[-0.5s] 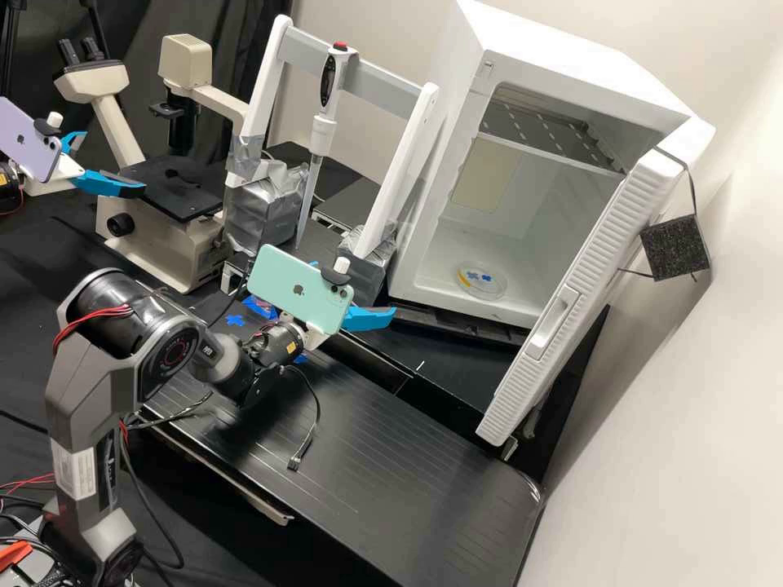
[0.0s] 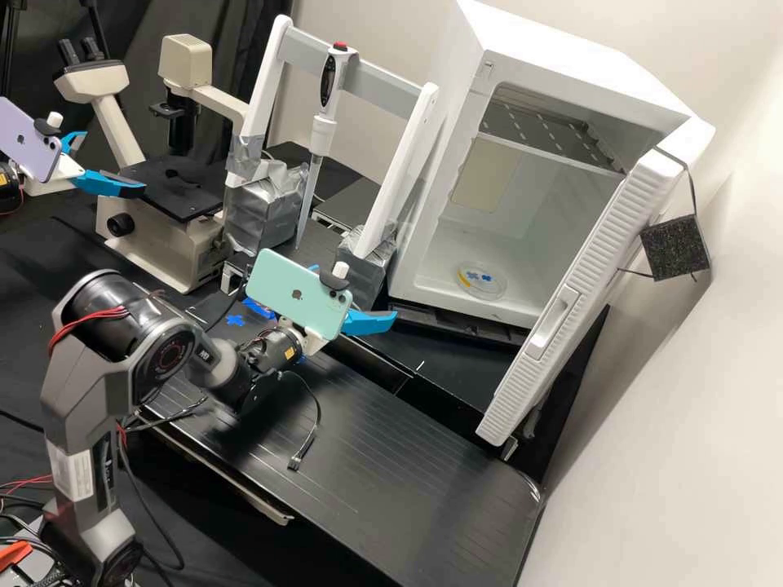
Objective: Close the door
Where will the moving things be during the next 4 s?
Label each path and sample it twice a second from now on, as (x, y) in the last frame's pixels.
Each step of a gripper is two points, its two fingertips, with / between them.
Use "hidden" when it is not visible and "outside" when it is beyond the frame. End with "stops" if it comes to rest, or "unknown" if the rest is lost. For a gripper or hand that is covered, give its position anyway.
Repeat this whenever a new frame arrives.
white incubator door: (587, 287) (587, 287) (587, 287) (587, 287) (586, 287) (575, 268) (557, 236) (545, 212) (541, 203)
robot's right gripper: (405, 319)/(320, 268) (422, 343)/(330, 271) (483, 404)/(403, 301) (543, 419)/(470, 316) (554, 407)/(479, 311) (534, 393)/(458, 295) (480, 321)/(387, 247) (468, 274)/(371, 218) (480, 266)/(385, 209)

